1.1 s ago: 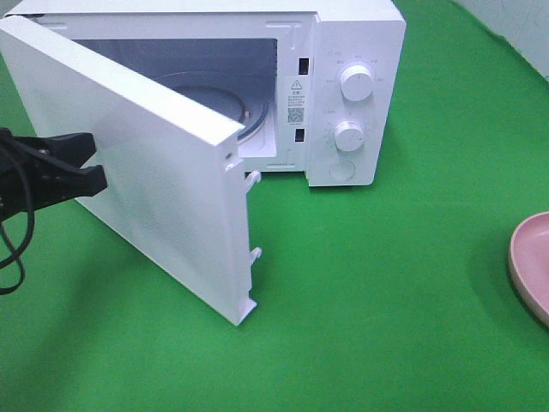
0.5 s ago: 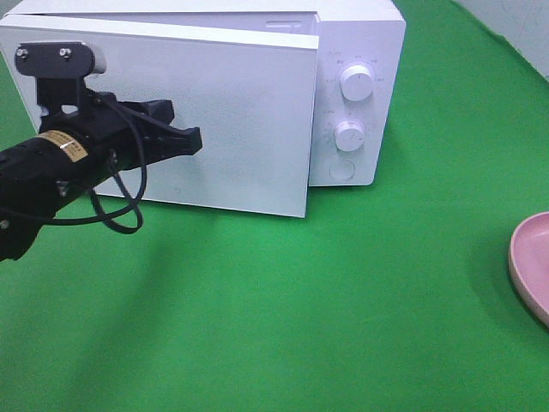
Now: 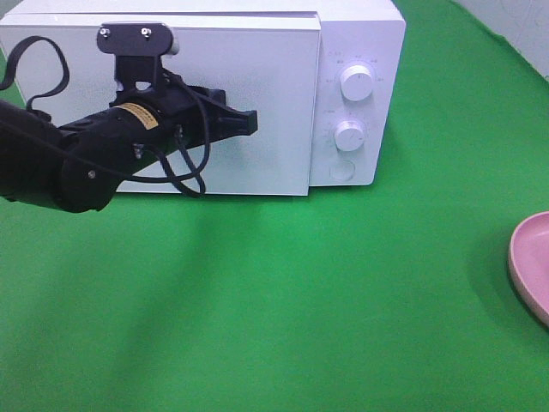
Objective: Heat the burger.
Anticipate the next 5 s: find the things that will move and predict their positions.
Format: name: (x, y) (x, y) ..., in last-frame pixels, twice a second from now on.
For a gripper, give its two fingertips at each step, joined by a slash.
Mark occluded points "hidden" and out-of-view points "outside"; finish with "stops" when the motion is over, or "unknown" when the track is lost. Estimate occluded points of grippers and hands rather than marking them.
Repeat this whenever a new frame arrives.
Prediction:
black robot gripper: (256, 123)/(225, 99) (282, 127)/(251, 106) (277, 170)/(226, 150) (267, 219)/(192, 201) (231, 245)/(148, 230) (92, 230)/(55, 218) outside outside outside outside outside

